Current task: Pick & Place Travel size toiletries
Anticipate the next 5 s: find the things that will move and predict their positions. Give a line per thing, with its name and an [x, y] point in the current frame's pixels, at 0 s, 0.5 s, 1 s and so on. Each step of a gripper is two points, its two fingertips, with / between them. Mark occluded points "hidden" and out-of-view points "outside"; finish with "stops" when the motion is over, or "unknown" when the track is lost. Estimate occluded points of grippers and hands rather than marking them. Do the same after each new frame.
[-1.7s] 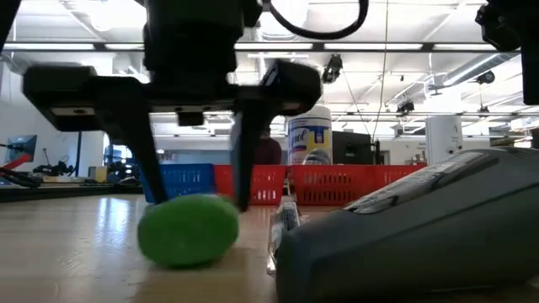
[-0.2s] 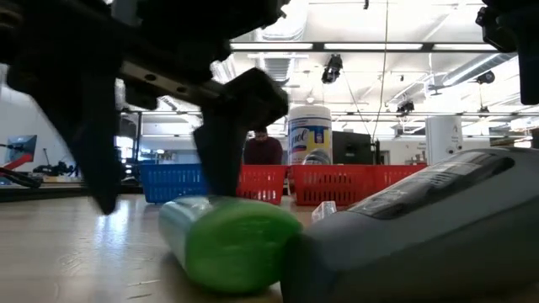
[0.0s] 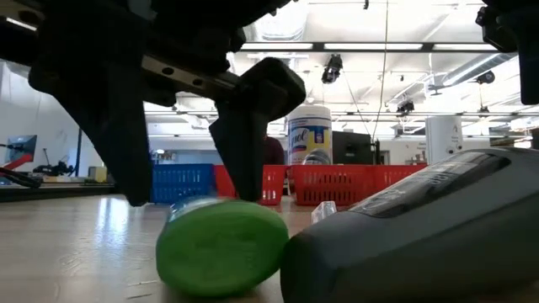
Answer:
green travel bottle: [221, 247] [217, 244] [212, 242] [240, 190] [316, 24] [311, 77] [316, 86] [322, 85] [328, 82] stops
blue disposable razor with clear cap: [421, 241] [421, 241] [421, 241] [438, 241] stops
robot's left gripper: [250, 202]/[146, 203] [245, 208]/[117, 211] [229, 235]/[122, 244] [243, 197]/[209, 199] [316, 47]/[318, 35] [305, 90]/[308, 85] [312, 98]/[316, 93] [316, 97]/[320, 92] [323, 91]/[327, 86] stops
robot's right gripper: [531, 107]/outside [529, 106]/outside [531, 107]/outside [506, 62]/outside [352, 17]/[384, 76] [367, 42]/[400, 86] [332, 24]/[363, 73] [322, 44]/[349, 82] [322, 58]/[341, 84] [327, 66]/[342, 85] [327, 66]/[344, 87]

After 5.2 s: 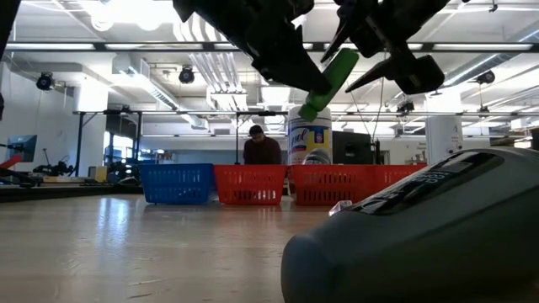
green travel bottle: [329, 84] [340, 98] [351, 112] [384, 107] [400, 140] hidden hidden hidden hidden hidden hidden
robot's left gripper: [323, 92]/[326, 89] [323, 92]/[326, 89] [323, 92]/[326, 88] [277, 78]/[278, 72] [242, 113]/[243, 106] [230, 124]/[225, 112] [222, 136]/[198, 123] [175, 142]/[168, 115] [99, 157]/[59, 137] [97, 135]/[63, 120] [105, 131]/[80, 117]
robot's right gripper: [323, 63]/[346, 91] [323, 67]/[344, 92] [335, 81]/[345, 92] [382, 88]/[392, 94] [389, 135]/[402, 136] [390, 136]/[416, 138] [459, 68]/[457, 105] [517, 121]/[499, 145] [518, 111]/[508, 146] outside [526, 199]/[504, 206]

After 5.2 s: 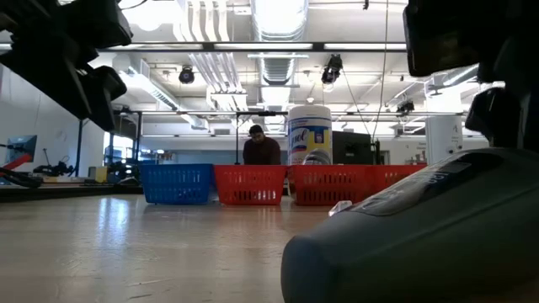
blue disposable razor: hidden hidden [434, 192] [310, 49] [251, 27] [245, 31] [246, 38] [244, 40] [226, 57] [166, 79] [175, 111]
robot's left gripper: [111, 130]/[88, 118] [115, 131]/[90, 120] [124, 126]/[96, 117] [189, 61]/[172, 70] [225, 22]/[212, 49] [255, 48]/[242, 77] [258, 61]/[249, 77] [262, 62]/[255, 74] [249, 82]/[247, 86] [176, 104]/[174, 106] [178, 151]/[175, 153]
robot's right gripper: [524, 223]/[500, 222] outside/[534, 246] [503, 197]/[504, 199] [305, 55]/[308, 59] [248, 27]/[250, 31] [244, 27]/[246, 31] [252, 34]/[254, 38] [249, 29]/[251, 33] [243, 4]/[257, 30] [307, 6]/[328, 36] [317, 22]/[335, 47]

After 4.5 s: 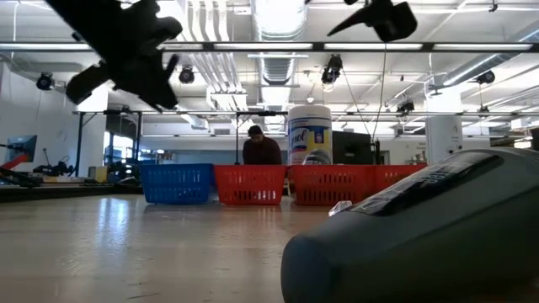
gray Dove bottle: [428, 231] [428, 231] [428, 231] [428, 231] [428, 231] [428, 231] [428, 231] [427, 231] [426, 231] [427, 233] [421, 199]
blue disposable razor: [166, 79] [175, 111] [185, 144] [190, 163] hidden hidden hidden hidden hidden hidden hidden
robot's left gripper: [176, 104]/[174, 106] [178, 151]/[175, 153] [192, 161]/[188, 163] [201, 170]/[194, 172] [202, 159]/[183, 168] [186, 93]/[165, 99] [131, 60]/[94, 48] [90, 48]/[39, 24] stops
robot's right gripper: [307, 6]/[328, 36] [317, 22]/[335, 47] [323, 28]/[341, 52] [323, 29]/[341, 53] [326, 27]/[342, 50] [391, 15]/[408, 54] outside/[526, 45] outside/[432, 117] outside/[435, 181] outside/[486, 220] outside/[501, 281]

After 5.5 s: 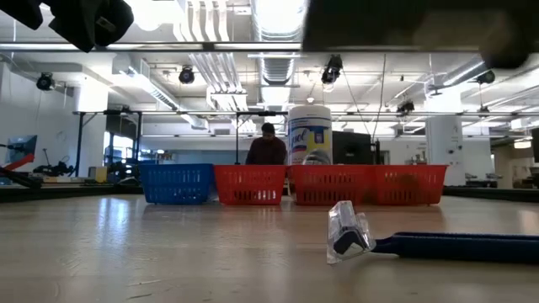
gray Dove bottle: [413, 13] [394, 89] [355, 136] [339, 155] [333, 161] [330, 162] stops
robot's left gripper: [89, 50]/[39, 26] [111, 53]/[71, 38] [115, 54]/[77, 40] [119, 54]/[83, 41] [119, 53]/[83, 40] [119, 53]/[83, 40] [122, 53]/[87, 42] stops
robot's right gripper: outside/[516, 84] [374, 102]/[407, 112] [334, 137]/[363, 148] [322, 142]/[349, 152] [310, 124]/[343, 136] [328, 58]/[360, 90] outside [468, 176]/[423, 183] [423, 234]/[386, 224] [442, 293]/[416, 273] [408, 236]/[406, 235]

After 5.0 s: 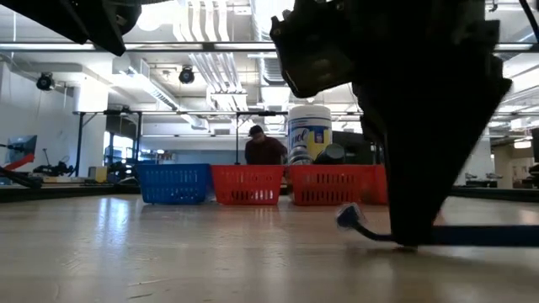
blue disposable razor with clear cap: [442, 232] [317, 64] hidden hidden hidden hidden hidden [183, 101] [179, 130] [178, 144] hidden
robot's left gripper: [122, 54]/[87, 42] [165, 17]/[150, 22] outside outside outside outside outside [200, 66]/[201, 64] [177, 147]/[179, 145] [176, 167]/[180, 163] [172, 168]/[180, 161]
robot's right gripper: [408, 236]/[406, 235] [274, 65]/[277, 67] outside outside outside outside outside outside/[263, 0] outside/[277, 5] outside/[275, 3] outside/[279, 8]

